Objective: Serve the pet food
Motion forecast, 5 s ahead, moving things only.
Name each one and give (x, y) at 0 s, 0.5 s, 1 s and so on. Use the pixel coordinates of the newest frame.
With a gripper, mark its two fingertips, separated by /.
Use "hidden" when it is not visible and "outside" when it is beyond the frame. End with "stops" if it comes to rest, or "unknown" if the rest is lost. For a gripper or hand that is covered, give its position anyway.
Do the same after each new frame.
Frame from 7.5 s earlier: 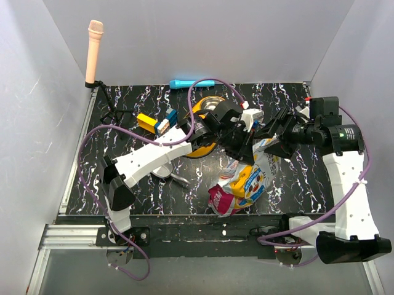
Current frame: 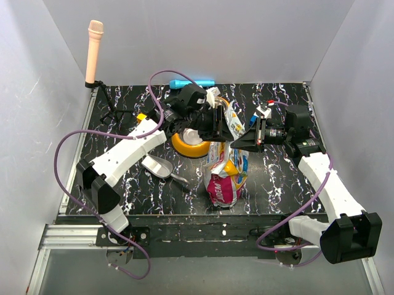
robot's left gripper: (226, 141)/(233, 139) (229, 140)/(231, 140) (230, 140)/(231, 140) (227, 139)/(230, 139) (219, 139)/(227, 137) (219, 139)/(225, 137) stops
robot's right gripper: (231, 144)/(231, 144) (230, 144)/(230, 144) (227, 144)/(227, 145) (224, 143)/(224, 143) (224, 143)/(224, 143) (224, 143)/(224, 143) (224, 143)/(224, 143) (225, 144)/(225, 144) (225, 138)/(226, 140) (223, 142)/(224, 144) (220, 141)/(220, 142)

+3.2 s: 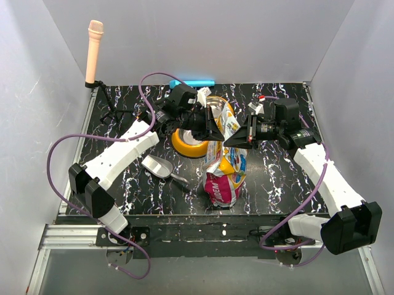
robot's left gripper: (222, 139)/(224, 139) (222, 139)/(223, 138) (223, 139)/(224, 139) (223, 139)/(224, 139) (222, 139)/(223, 138) (220, 139)/(224, 138) (216, 141)/(221, 140) (216, 141)/(223, 139) (219, 138)/(221, 138) (209, 142)/(212, 142) (213, 136)/(223, 134)

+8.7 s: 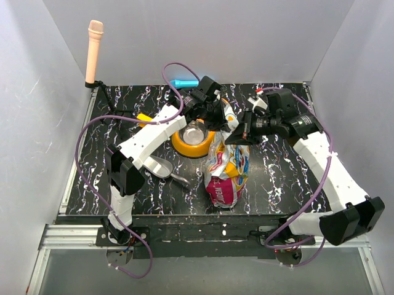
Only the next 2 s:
robot's left gripper: (229, 131)/(230, 130) (237, 131)/(238, 131) stops
robot's right gripper: (226, 141)/(226, 141) (224, 145)/(224, 145) (245, 148)/(245, 148) (234, 140)/(238, 142) (232, 138)/(235, 138)

